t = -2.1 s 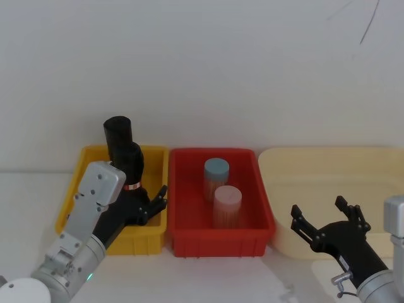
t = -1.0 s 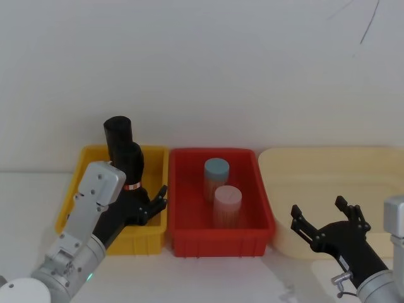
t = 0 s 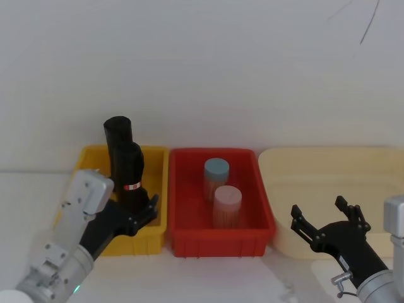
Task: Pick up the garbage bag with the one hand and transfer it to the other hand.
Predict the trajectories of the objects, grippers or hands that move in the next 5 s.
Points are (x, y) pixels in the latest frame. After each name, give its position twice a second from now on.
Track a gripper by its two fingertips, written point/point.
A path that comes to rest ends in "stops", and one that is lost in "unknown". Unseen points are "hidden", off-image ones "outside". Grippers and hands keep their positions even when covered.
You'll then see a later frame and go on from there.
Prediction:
black garbage bag roll: (130, 183) (130, 183) (130, 183) (131, 183) (133, 182) (134, 178) (138, 156) (155, 139) (180, 138) (191, 141) (192, 141)
robot's left gripper: (118, 176)/(157, 197) (105, 180)/(144, 200) (114, 170)/(149, 190) (126, 161)/(157, 181) (136, 161)/(154, 174) (138, 158)/(153, 168) (141, 135)/(155, 145) (161, 116)/(175, 127) (194, 120)/(207, 133) (202, 123)/(214, 136) (204, 123)/(216, 136)
robot's right gripper: (294, 207)/(336, 197) (294, 207)/(336, 197) (294, 207)/(336, 197) (294, 207)/(336, 197) (294, 207)/(336, 197) (294, 207)/(336, 197) (294, 207)/(336, 197) (294, 207)/(336, 198) (294, 207)/(336, 197) (294, 207)/(336, 197) (277, 198)/(317, 187)

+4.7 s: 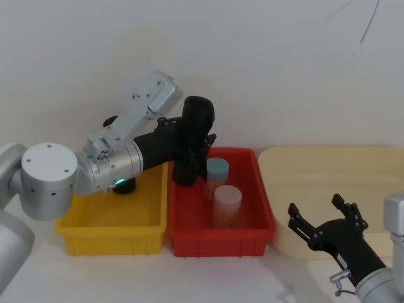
black garbage bag roll: (192, 141) (193, 141) (193, 141) (193, 141) (193, 141) (193, 141) (193, 141) (193, 141) (193, 141) (194, 141) (210, 136)
robot's left gripper: (203, 123)/(215, 136) (204, 123)/(216, 136) (205, 123)/(216, 136) (204, 122)/(216, 136) (204, 122)/(216, 136) (204, 122)/(216, 136) (204, 122)/(216, 136) (204, 122)/(216, 136) (204, 122)/(216, 136) (203, 120)/(219, 138) (197, 114)/(224, 145)
robot's right gripper: (291, 206)/(333, 195) (260, 192)/(300, 178) (214, 180)/(251, 161) (185, 178)/(220, 158) (173, 181)/(206, 162) (170, 176)/(202, 158) (169, 167)/(202, 149) (165, 163)/(198, 146) (169, 158)/(189, 147) (171, 157)/(187, 148) (179, 155)/(195, 147)

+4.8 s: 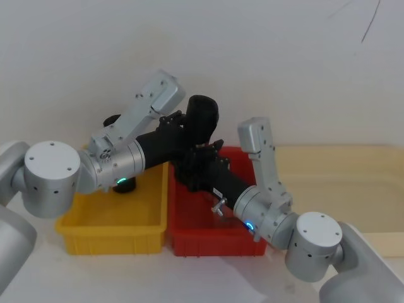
black garbage bag roll: (195, 140) (231, 129) (268, 118) (304, 110) (324, 137) (324, 176) (327, 177) stops
robot's right gripper: (173, 156)/(189, 148) (198, 153)/(214, 145) (238, 143)/(255, 137) (282, 119)/(301, 114) (305, 132)/(324, 126) (302, 150)/(333, 138) (301, 155)/(336, 140) (320, 153)/(357, 140) (345, 160)/(386, 149) (338, 167)/(380, 155) (307, 187)/(346, 172)

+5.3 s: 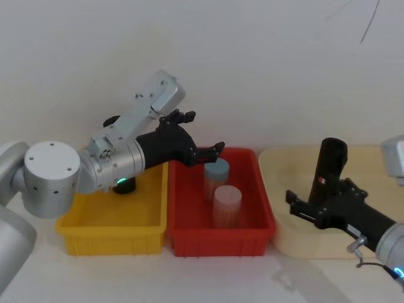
pink-lidded toothpick jar: (227, 207) (227, 207) (227, 207) (227, 207) (227, 207) (227, 207) (227, 207) (228, 206) (230, 203) (241, 175) (266, 135)
robot's right gripper: (288, 194)/(325, 177) (261, 201)/(295, 181) (235, 208)/(267, 186) (221, 213)/(251, 190) (211, 212)/(240, 189) (211, 205)/(240, 183) (209, 202)/(239, 180) (213, 197)/(233, 182) (214, 196)/(233, 181) (226, 165)/(247, 152) (254, 118)/(278, 107)

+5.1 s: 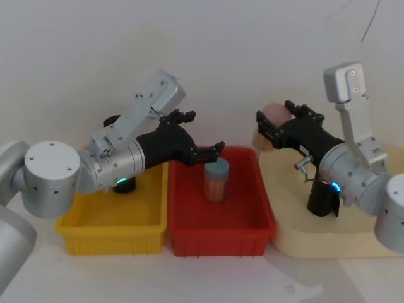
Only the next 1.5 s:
pink-lidded toothpick jar: (271, 128) (288, 136) (301, 150) (314, 174)
robot's right gripper: (258, 114)/(283, 103) (276, 122)/(301, 112) (286, 138)/(311, 126) (282, 147)/(314, 130)

